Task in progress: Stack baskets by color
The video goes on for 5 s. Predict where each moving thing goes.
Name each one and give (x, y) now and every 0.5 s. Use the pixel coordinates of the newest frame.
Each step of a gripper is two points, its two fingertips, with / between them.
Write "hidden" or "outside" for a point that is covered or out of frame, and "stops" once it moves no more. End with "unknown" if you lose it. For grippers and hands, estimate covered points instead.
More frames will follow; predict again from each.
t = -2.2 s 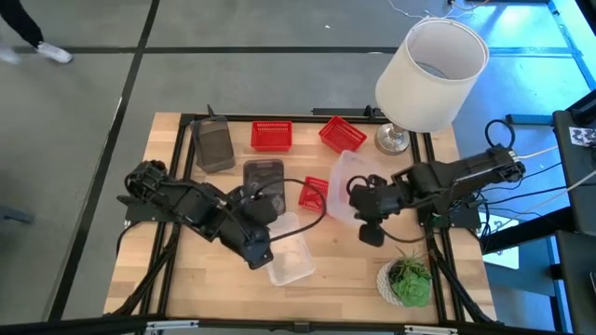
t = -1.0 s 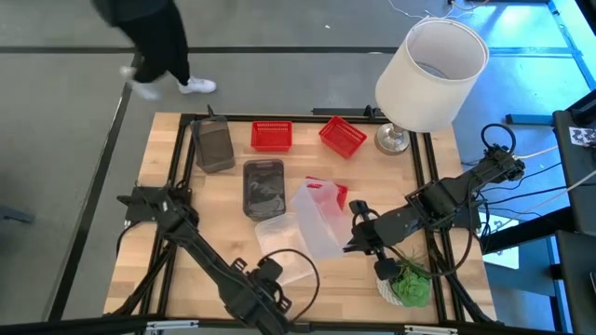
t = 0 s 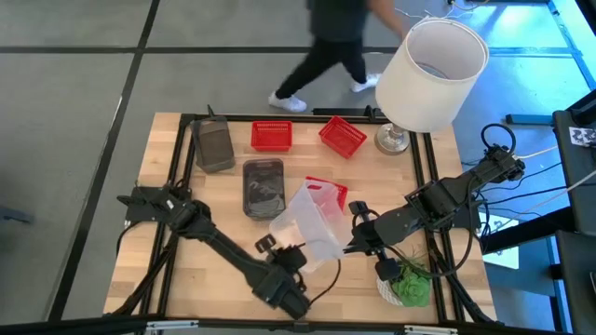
clear plastic container: (319, 221) (317, 219) (308, 220) (304, 227) (312, 236) stops
clear plastic container: (299, 238) (300, 238) (302, 238) (304, 237) (312, 239) stops
robot's left gripper: (287, 253)/(289, 256) (264, 266)/(266, 270) (248, 269)/(250, 273) (247, 270)/(250, 274) (248, 270)/(250, 274) (248, 270)/(250, 274) (254, 262)/(256, 266) (264, 214)/(266, 218) (229, 175)/(232, 177) (208, 162)/(212, 162) (209, 154)/(209, 154)
robot's right gripper: (345, 253)/(345, 253) (346, 252)/(346, 252) (328, 247)/(328, 247) (331, 257)/(331, 257) (343, 258)/(343, 258) (343, 253)/(341, 251) (340, 255)/(334, 250) (341, 250)/(335, 243) (354, 238)/(348, 230) (345, 226)/(341, 217) (338, 208)/(336, 198)

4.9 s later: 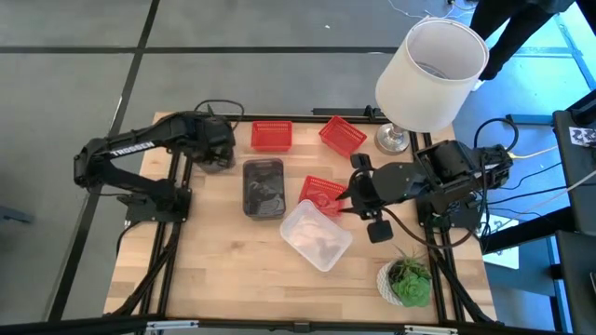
dark grey translucent container: (213, 144) (213, 144) (213, 144) (213, 144) (213, 145) (212, 145) (208, 143) (202, 142) (213, 146) (233, 149) (250, 151)
robot's left gripper: (207, 156)/(209, 156) (206, 158)/(210, 159) (217, 158)/(220, 160) (224, 155)/(226, 158) (225, 159)/(227, 161) (226, 161)/(227, 164) (230, 162)/(230, 163) (212, 167)/(212, 167) (210, 180)/(210, 180) (237, 190)/(237, 190) (256, 178)/(256, 178)
robot's right gripper: (339, 210)/(336, 200) (337, 198)/(335, 189) (338, 196)/(336, 186) (336, 191)/(335, 181) (336, 191)/(335, 181) (337, 191)/(335, 181) (339, 191)/(337, 182) (340, 191)/(338, 182) (339, 185)/(338, 176) (330, 142)/(335, 135) (297, 160)/(300, 152)

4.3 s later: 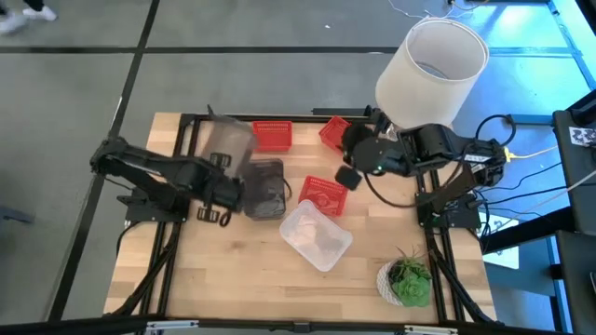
dark grey translucent container: (226, 149) (243, 150) (260, 151) (266, 153) (271, 159) (279, 168) (285, 175) (287, 177) (289, 179) (290, 181) (291, 186)
robot's left gripper: (225, 187)/(225, 187) (251, 186)/(251, 186) (255, 180)/(255, 180) (255, 180)/(255, 180) (252, 185)/(252, 185) (256, 183)/(256, 183) (259, 186)/(259, 186) (261, 187)/(261, 187) (262, 188)/(262, 188) (268, 189)/(266, 189) (269, 188)/(267, 189)
robot's right gripper: (337, 147)/(341, 139) (307, 162)/(309, 153) (295, 145)/(299, 137) (296, 142)/(301, 134) (293, 155)/(294, 146) (300, 170)/(300, 162) (301, 160)/(301, 152) (301, 157)/(301, 149) (301, 156)/(301, 155) (300, 159)/(300, 159) (298, 160)/(298, 160)

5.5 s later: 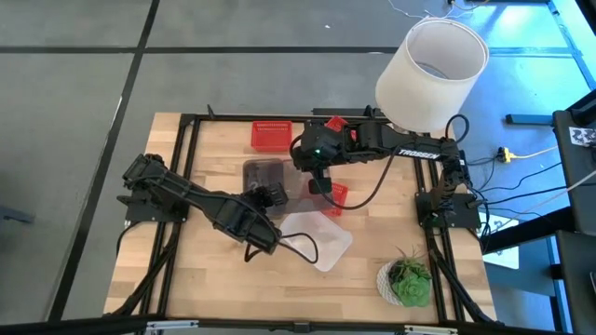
dark grey translucent container: (291, 186) (291, 186) (291, 187) (291, 187) (291, 188) (293, 188) (298, 187) (292, 180) (282, 166) (272, 158) (264, 167)
robot's left gripper: (270, 188)/(268, 189) (272, 189)/(269, 190) (272, 194)/(269, 195) (274, 195)/(267, 197) (277, 197)/(270, 200) (283, 199)/(276, 202) (283, 204)/(276, 205) (282, 181)/(279, 184) (261, 158)/(259, 162) (211, 149)/(211, 162) (185, 133)/(184, 145)
robot's right gripper: (298, 160)/(298, 160) (298, 160)/(298, 160) (298, 160)/(298, 160) (298, 160)/(298, 159) (298, 160)/(298, 160) (299, 160)/(299, 160) (302, 159)/(302, 159) (301, 156)/(301, 156) (299, 157)/(299, 157) (301, 146)/(301, 146) (282, 170)/(282, 170)

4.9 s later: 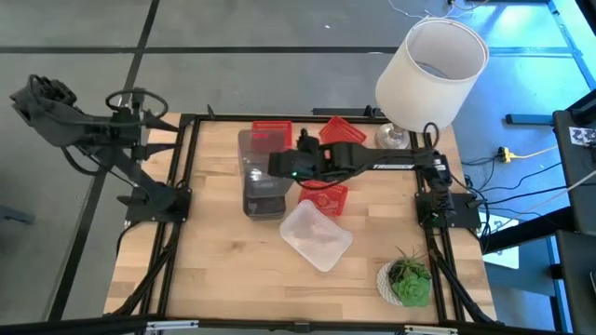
dark grey translucent container: (265, 163) (259, 178) (262, 181) (261, 184) (257, 189) stops
robot's left gripper: (185, 132)/(185, 145) (187, 139)/(186, 151) (186, 141)/(185, 153) (183, 138)/(182, 150) (182, 137)/(181, 150) (182, 138)/(181, 150) (180, 132)/(179, 144) (191, 128)/(194, 139) (204, 134)/(209, 144) (227, 152)/(230, 161) (232, 147)/(235, 156)
robot's right gripper: (286, 166)/(287, 166) (278, 181)/(279, 181) (284, 184)/(284, 184) (285, 187)/(285, 187) (278, 190)/(280, 191) (276, 185)/(279, 185) (286, 179)/(289, 177) (312, 172)/(312, 171) (315, 167)/(318, 161) (324, 176)/(326, 169) (324, 181)/(326, 175)

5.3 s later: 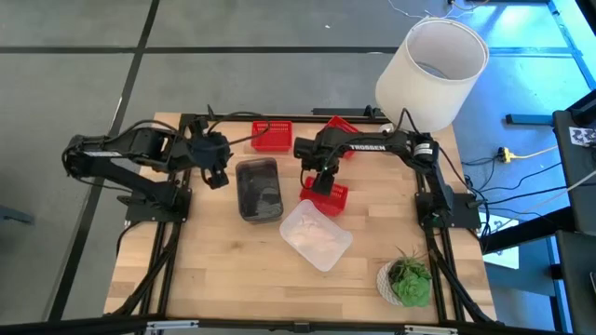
small red basket: (323, 196) (321, 195) (322, 193) (324, 185) (332, 144) (342, 138) (340, 145) (334, 153) stops
small red basket: (343, 137) (343, 137) (343, 137) (343, 137) (343, 137) (343, 138) (340, 145) (334, 154) stops
robot's right gripper: (326, 182)/(328, 176) (320, 181)/(321, 175) (319, 186)/(320, 180) (320, 175)/(320, 175) (331, 126)/(331, 126) (346, 118)/(346, 118) (338, 135)/(338, 135) (334, 138)/(337, 135) (333, 137)/(336, 133) (336, 137)/(337, 134) (305, 140)/(305, 139)

